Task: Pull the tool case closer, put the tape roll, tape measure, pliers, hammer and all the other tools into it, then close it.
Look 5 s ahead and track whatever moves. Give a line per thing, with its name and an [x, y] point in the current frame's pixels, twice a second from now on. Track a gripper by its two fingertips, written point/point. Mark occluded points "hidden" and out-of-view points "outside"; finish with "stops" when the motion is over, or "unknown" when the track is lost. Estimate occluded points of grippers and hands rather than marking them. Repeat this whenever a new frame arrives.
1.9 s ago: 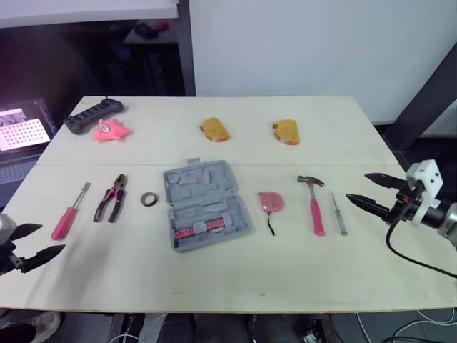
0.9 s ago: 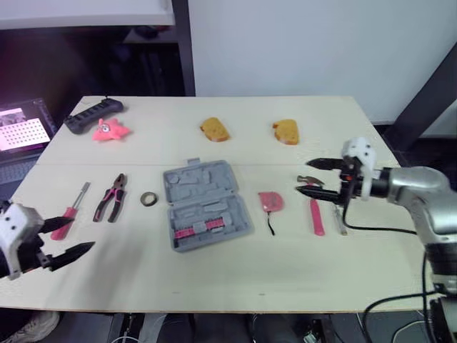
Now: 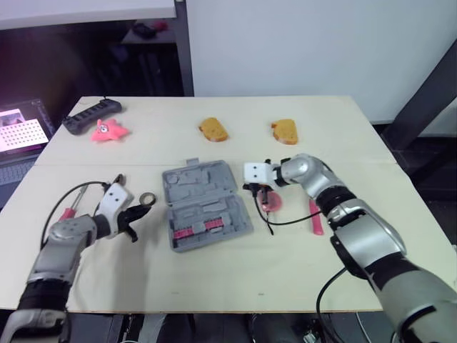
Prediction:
grey tool case: [206, 206] [201, 207] [202, 207] [202, 211] [202, 212] [203, 217] [205, 232] [208, 235] [212, 236] [214, 238] [217, 245]
left gripper: [149, 206]/[151, 207] [162, 207]/[164, 209] [168, 207]/[170, 207] [168, 207]/[170, 208] [168, 207]/[170, 207] [168, 212]/[170, 213] [168, 229]/[170, 230] [172, 228]/[174, 230] [176, 225]/[178, 227] [177, 225]/[179, 227] [179, 234]/[181, 236]
right gripper: [244, 186]/[242, 187] [238, 190]/[236, 191] [231, 193]/[229, 194] [232, 201]/[230, 202] [232, 202]/[230, 203] [233, 207]/[231, 209] [237, 222]/[235, 224] [242, 226]/[240, 227] [248, 228]/[246, 229] [253, 231]/[251, 232] [254, 236]/[252, 238]

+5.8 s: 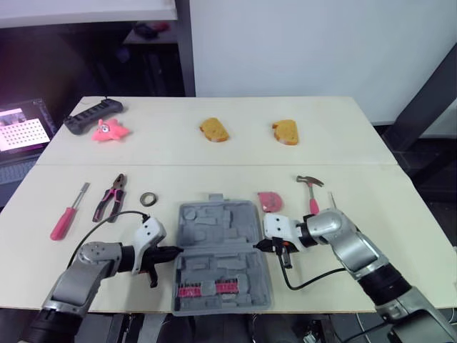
grey tool case: [221, 257] [220, 264] [219, 271] stops
left gripper: [181, 249]/[184, 250] [169, 246]/[171, 248] [156, 244]/[159, 245] [107, 236]/[122, 240] [34, 224]/[69, 233] [27, 254]/[70, 253] [51, 214]/[96, 215] [84, 197]/[126, 201] [119, 190]/[155, 196] [140, 194]/[157, 196] [144, 188]/[153, 189]
right gripper: [255, 245]/[253, 247] [265, 247]/[263, 249] [275, 249]/[272, 251] [304, 227]/[298, 236] [347, 189]/[335, 210] [269, 166]/[269, 197] [249, 166]/[253, 201] [257, 168]/[259, 204] [267, 169]/[267, 206] [267, 166]/[267, 204] [267, 164]/[265, 202]

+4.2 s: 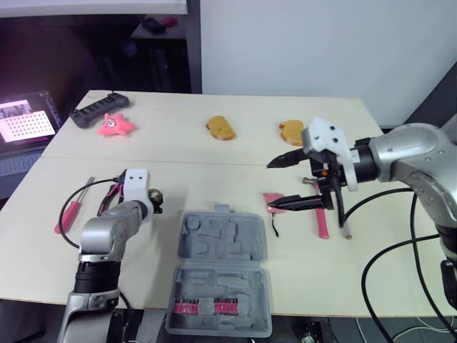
black tape roll: [154, 196] [152, 196] [146, 184] [172, 207] [189, 221] [191, 221] [193, 221] stops
left gripper: [129, 193]/[157, 197] [148, 194]/[156, 196] [141, 184]/[150, 184] [172, 207]/[177, 210] [191, 221]/[194, 225] [193, 220]/[196, 225] [195, 220]/[198, 224] [196, 217]/[198, 232] [181, 199]/[185, 218] [124, 209]/[134, 222] [159, 199]/[166, 214]
right gripper: [266, 166]/[267, 204] [267, 165]/[266, 203] [266, 164]/[264, 202] [261, 177]/[260, 215] [258, 185]/[257, 222] [259, 183]/[257, 219] [261, 181]/[256, 217] [262, 179]/[258, 215] [264, 180]/[259, 217] [305, 212]/[296, 239] [294, 200]/[286, 230]

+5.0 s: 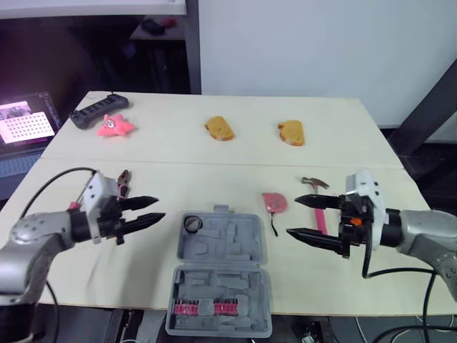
pink tape measure: [274, 202] [274, 202] [274, 202] [274, 202] [274, 202] [274, 202] [274, 202] [274, 202] [274, 202] [276, 205] [286, 220]
left gripper: [159, 199]/[166, 214] [194, 211]/[197, 224] [196, 214]/[199, 227] [188, 212]/[192, 227] [117, 216]/[131, 235] [69, 229]/[92, 242] [153, 184]/[164, 210] [205, 180]/[211, 212] [188, 182]/[196, 214] [177, 187]/[187, 219] [190, 199]/[197, 234]
right gripper: [294, 200]/[286, 230] [277, 192]/[267, 226] [275, 191]/[265, 224] [282, 195]/[272, 225] [337, 211]/[320, 231] [377, 216]/[355, 230] [341, 195]/[321, 215] [308, 214]/[281, 228] [291, 212]/[270, 222] [279, 215]/[264, 221] [290, 232]/[283, 236]

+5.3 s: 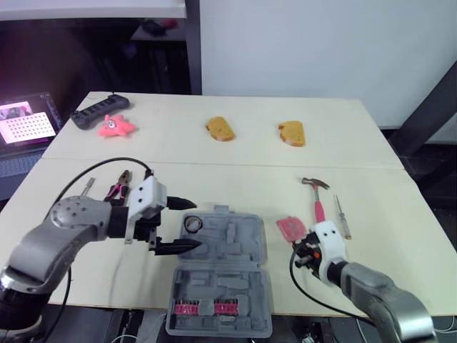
pink tape measure: [291, 229] [293, 256] [293, 277] [293, 286] [293, 286] [293, 285] [290, 261] [271, 231] [248, 226] stops
left gripper: [198, 207]/[203, 243] [208, 215]/[209, 254] [209, 222]/[207, 261] [205, 226]/[202, 268] [198, 230]/[195, 274] [191, 232]/[188, 275] [184, 232]/[183, 273] [169, 235]/[175, 273] [159, 239]/[171, 275] [158, 239]/[171, 274] [162, 236]/[175, 271]
right gripper: [297, 243]/[293, 244] [296, 272]/[292, 274] [292, 296]/[286, 298] [304, 283]/[293, 304] [304, 265]/[300, 301] [292, 267]/[293, 300] [285, 246]/[285, 276] [271, 220]/[270, 244] [252, 215]/[250, 237] [248, 215]/[245, 237] [248, 209]/[243, 231]

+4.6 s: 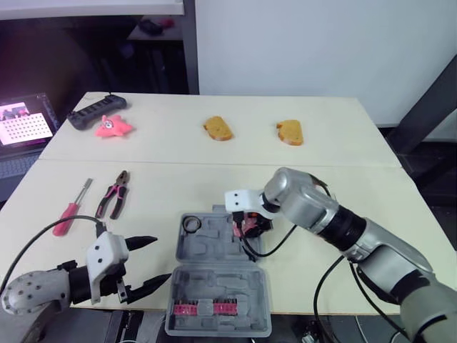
left gripper: [158, 239]/[171, 274] [163, 236]/[176, 271] [168, 232]/[179, 267] [170, 223]/[180, 259] [169, 222]/[178, 258] [153, 213]/[166, 242] [48, 237]/[78, 247] [27, 242]/[60, 246] [56, 240]/[94, 235] [77, 217]/[109, 215] [98, 194]/[125, 195]
right gripper: [248, 215]/[244, 237] [247, 208]/[243, 229] [246, 204]/[241, 224] [243, 210]/[240, 225] [243, 219]/[241, 231] [261, 194]/[256, 211] [383, 213]/[358, 227] [376, 207]/[350, 220] [253, 176]/[250, 210] [252, 174]/[247, 207] [251, 172]/[243, 204]

